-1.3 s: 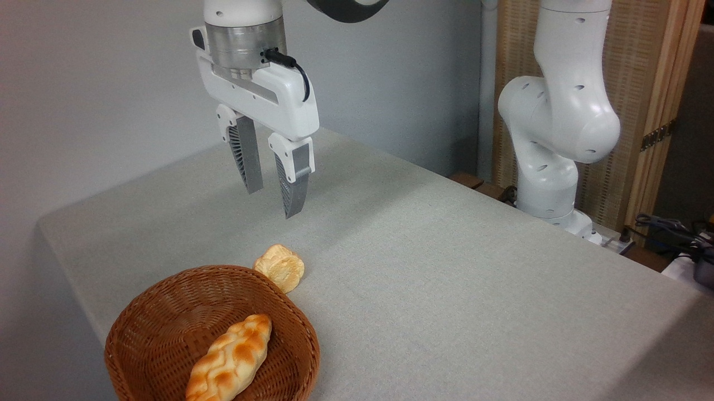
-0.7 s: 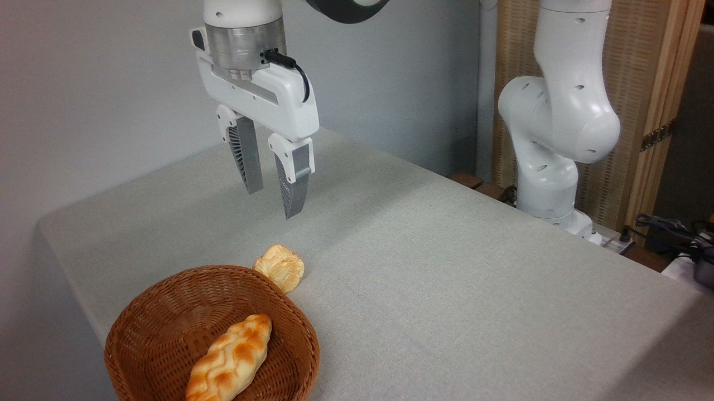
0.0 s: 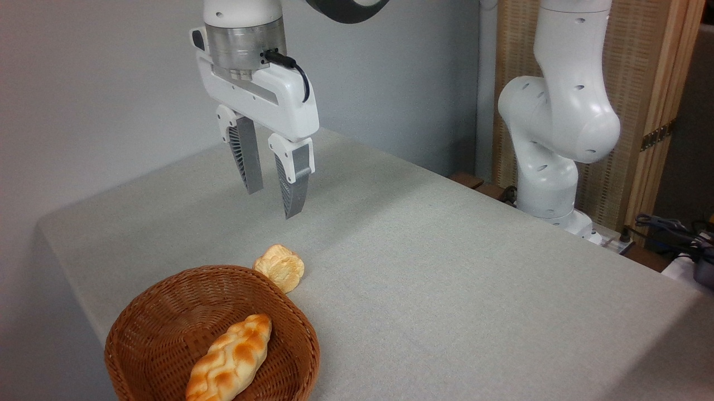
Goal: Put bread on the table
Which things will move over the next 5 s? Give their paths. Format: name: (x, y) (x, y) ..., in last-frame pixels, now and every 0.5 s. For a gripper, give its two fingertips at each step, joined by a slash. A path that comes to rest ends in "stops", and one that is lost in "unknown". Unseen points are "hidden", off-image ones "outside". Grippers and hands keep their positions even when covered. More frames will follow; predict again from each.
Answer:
braided bread loaf: (229, 362) (229, 362) (229, 362) (229, 362) (229, 362) (229, 362) (228, 362) (223, 364) (221, 364) (214, 362) (199, 313)
robot gripper: (255, 192)/(293, 216) (255, 192)/(293, 216) (255, 192)/(293, 216) (247, 198)/(286, 223) (236, 216)/(278, 243) (222, 279)/(271, 305) (209, 333)/(263, 359) (198, 351)/(250, 375) (194, 359)/(244, 382) (201, 359)/(230, 375) (184, 309)/(215, 324)

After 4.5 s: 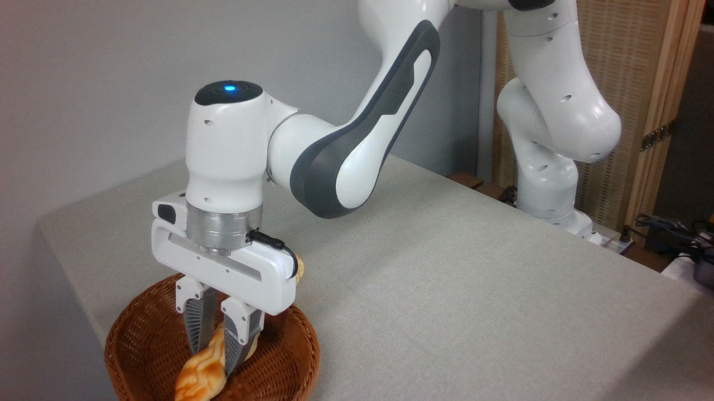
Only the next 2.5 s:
braided bread loaf: (214, 362) (199, 313) (280, 277) (332, 256) (347, 273) (361, 294)
robot gripper: (201, 359)/(230, 375) (184, 309)/(215, 324) (267, 275)/(293, 289) (317, 252)/(343, 270) (309, 242)/(342, 269) (296, 232)/(330, 262)

